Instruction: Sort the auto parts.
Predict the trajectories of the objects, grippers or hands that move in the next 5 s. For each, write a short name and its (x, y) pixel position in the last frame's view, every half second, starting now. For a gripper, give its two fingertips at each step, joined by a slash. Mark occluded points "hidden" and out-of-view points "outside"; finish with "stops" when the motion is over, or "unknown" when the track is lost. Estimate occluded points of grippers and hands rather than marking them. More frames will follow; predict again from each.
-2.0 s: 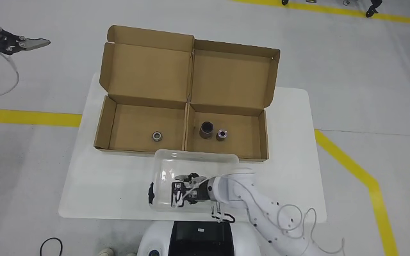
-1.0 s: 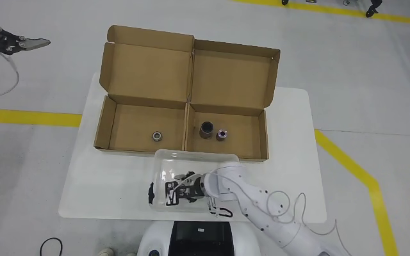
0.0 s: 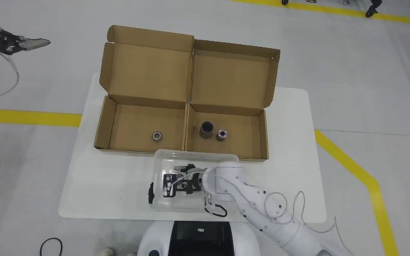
tapered roller bearing: (179, 179) (179, 179) (178, 179) (168, 173) (158, 166) (156, 149) (158, 129) (158, 124) (155, 132) (151, 143) hidden
robot's right gripper: (178, 190)/(179, 170) (177, 194)/(177, 174) (176, 186)/(177, 178) (170, 182)/(170, 177) (157, 178)/(158, 172) (154, 160)/(155, 152) (158, 140)/(159, 130) (156, 138)/(157, 127) (153, 144)/(155, 136) (147, 152)/(149, 145) (148, 142)/(149, 137)

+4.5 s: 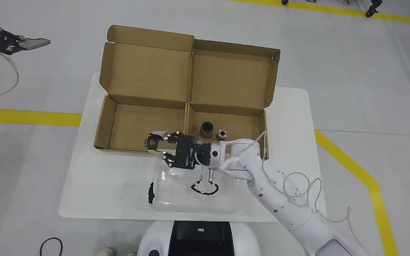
tapered roller bearing: (151, 143) hidden hidden hidden (166, 132) stops
robot's right gripper: (147, 152)/(149, 145) (148, 142)/(149, 137) (146, 130)/(148, 125) (156, 127)/(159, 123) (160, 130)/(163, 124) (153, 127)/(161, 115) (145, 130)/(153, 115) (162, 147)/(180, 117) (180, 154)/(205, 118) (207, 156)/(237, 126) (235, 164)/(270, 140)

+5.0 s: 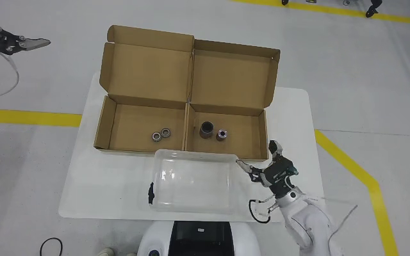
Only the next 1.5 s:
robot's right gripper: (235, 164)/(270, 140) (260, 177)/(301, 158) (273, 180)/(318, 164) (273, 180)/(318, 164)

